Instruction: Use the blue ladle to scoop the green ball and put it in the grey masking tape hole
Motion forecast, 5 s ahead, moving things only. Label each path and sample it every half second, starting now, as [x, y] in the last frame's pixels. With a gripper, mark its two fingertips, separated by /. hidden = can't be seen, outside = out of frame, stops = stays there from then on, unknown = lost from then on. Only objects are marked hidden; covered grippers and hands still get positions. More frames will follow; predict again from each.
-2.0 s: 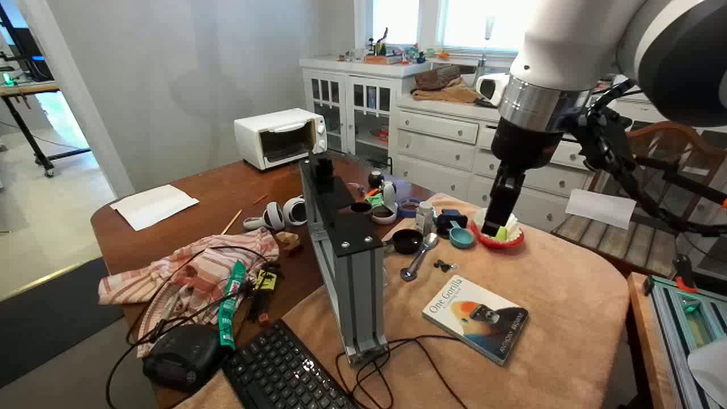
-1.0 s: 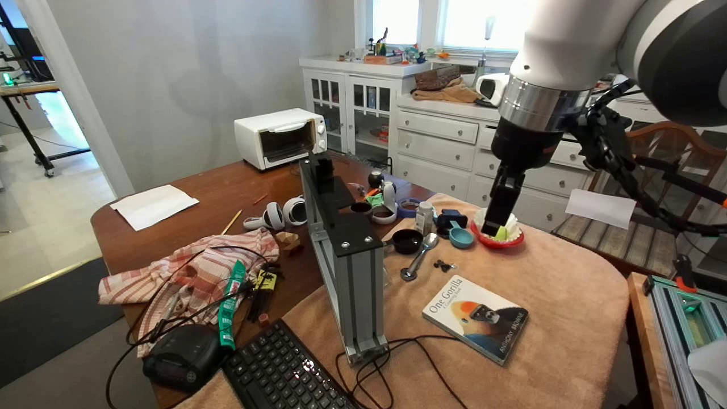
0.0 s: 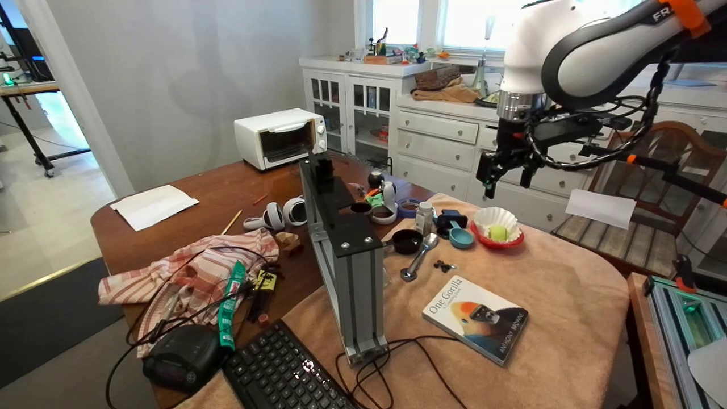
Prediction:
gripper: [523, 186]/[490, 197] [520, 187]/[485, 195] [511, 194]/[474, 196] [507, 193]/[472, 194] [497, 184]/[466, 184] [487, 190]/[461, 188] [480, 194]/[452, 191] [477, 197]/[449, 194] [475, 194]/[448, 193] [471, 202]/[447, 202] [466, 206]/[442, 205]

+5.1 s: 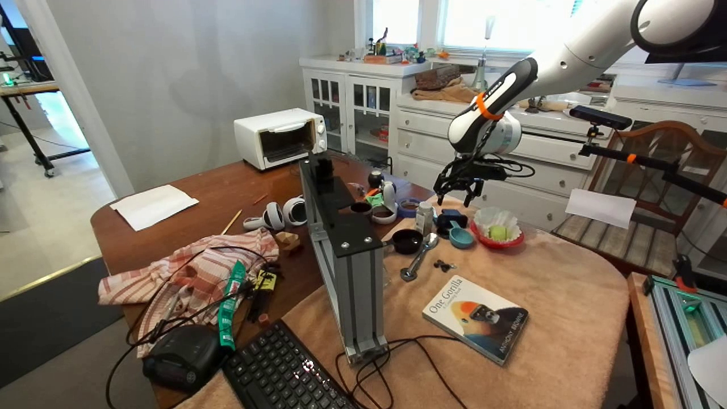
blue ladle with block handle: [457, 231] [457, 231] [457, 231] [457, 231] [457, 231] [457, 231] [457, 229] [461, 222] [468, 209] [475, 196] [496, 189]
gripper: [465, 206]/[441, 205] [463, 208]/[438, 206] [464, 211]/[439, 210] [462, 213]/[437, 212] [462, 216]/[437, 215] [462, 216]/[439, 215] [457, 217]/[442, 217] [466, 207]/[450, 205] [466, 196]/[450, 192] [481, 187]/[465, 180] [514, 178]/[497, 172]

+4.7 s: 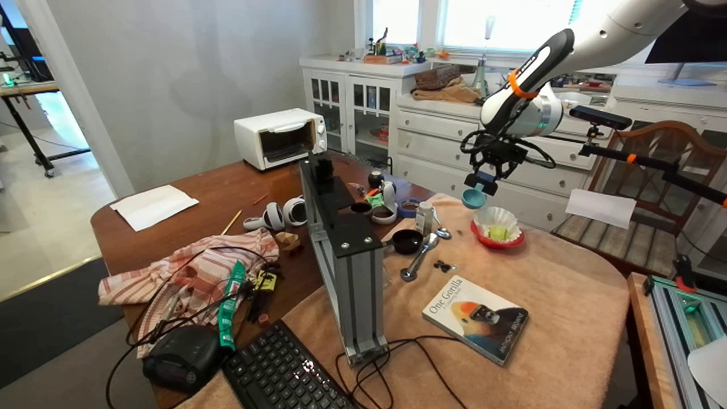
blue ladle with block handle: [477, 192] [503, 188] [494, 190] [507, 188] [516, 192] [508, 194] [506, 194] [503, 199] [500, 203] [497, 209] [495, 215]
gripper: [491, 184]/[475, 177] [521, 175]/[504, 169] [513, 176]/[496, 169] [525, 167]/[507, 162] [533, 172]/[513, 168] [526, 174]/[507, 170] [522, 173]/[502, 170] [517, 176]/[498, 174] [511, 179]/[492, 178] [508, 177]/[488, 178] [502, 186]/[483, 188]

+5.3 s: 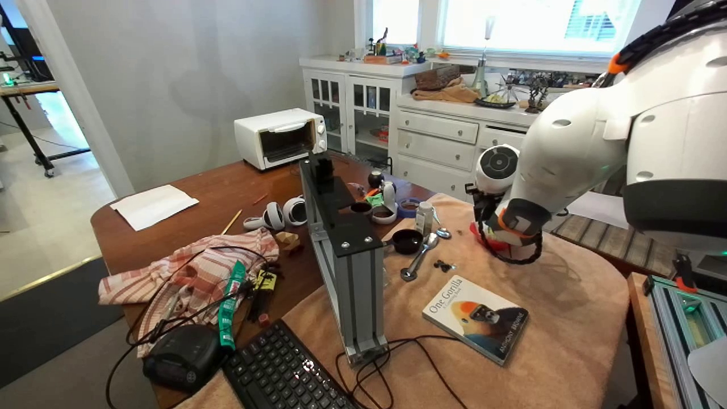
blue ladle with block handle: [495, 219] [494, 220] [492, 219] [490, 217] [480, 217] [476, 218] [474, 220] [473, 222] [475, 219] [481, 214] [484, 206]
green ball: hidden hidden hidden [486, 227] [477, 227] [472, 228] hidden hidden [475, 223] [479, 220] [480, 212]
red bowl: [496, 236] [496, 236] [494, 237] [491, 237] [479, 236] stops
white coffee filter: hidden hidden hidden [491, 228] [480, 226] [476, 224] stops
gripper: [498, 191]/[480, 193] [497, 196]/[479, 199] [508, 199]/[489, 201] [507, 199]/[489, 197] [501, 201]/[483, 196] [498, 201]/[481, 194] [497, 201]/[480, 194] [489, 200]/[471, 194] [486, 201]/[468, 199] [494, 199]/[476, 199] [504, 185]/[487, 183]

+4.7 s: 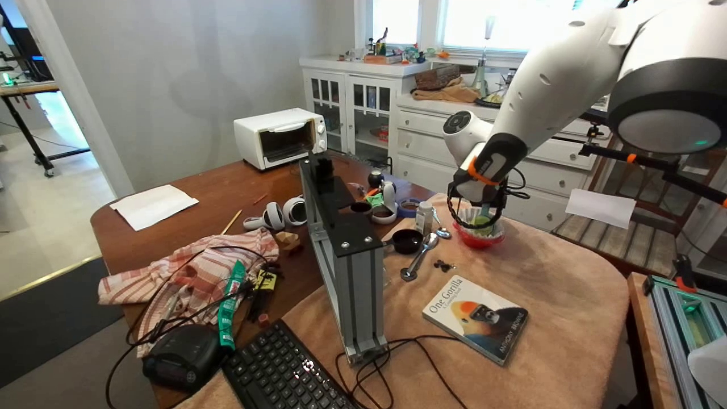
blue ladle with block handle: [483, 212] [485, 202] [478, 198] [490, 200] [492, 201] [477, 186] [458, 168] [442, 166] [435, 166] [427, 167] [423, 168]
green ball: [480, 218] [480, 209] [473, 205] [485, 207] [487, 208] [473, 192] [453, 174] [437, 172] [429, 173] [422, 174] [417, 175]
gripper: [498, 195]/[480, 194] [504, 183]/[487, 181] [494, 184]/[476, 181] [506, 186]/[488, 184] [509, 188]/[491, 186] [494, 176]/[477, 172] [476, 154]/[460, 150] [454, 153]/[439, 150] [454, 153]/[439, 149] [444, 153]/[429, 148] [441, 152]/[427, 147]

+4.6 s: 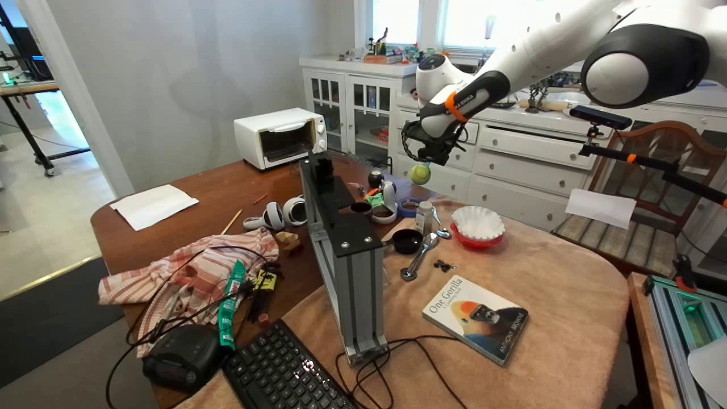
blue ladle with block handle: [426, 167] [422, 168] [417, 170] [417, 174] [416, 178] [413, 178] [411, 173] [411, 169] [415, 167] [416, 169] [415, 181]
green ball: [420, 174] [416, 176] [413, 178] [413, 182] [413, 185] [410, 185] [407, 180] [408, 176] [412, 175] [413, 177] [412, 187]
gripper: [443, 153]/[429, 148] [440, 152]/[426, 148] [433, 153]/[419, 149] [433, 156]/[419, 153] [432, 160]/[418, 157] [426, 160]/[412, 157] [424, 156]/[410, 153] [422, 146]/[407, 145] [425, 146]/[409, 145] [425, 146]/[410, 146] [422, 156]/[407, 157]

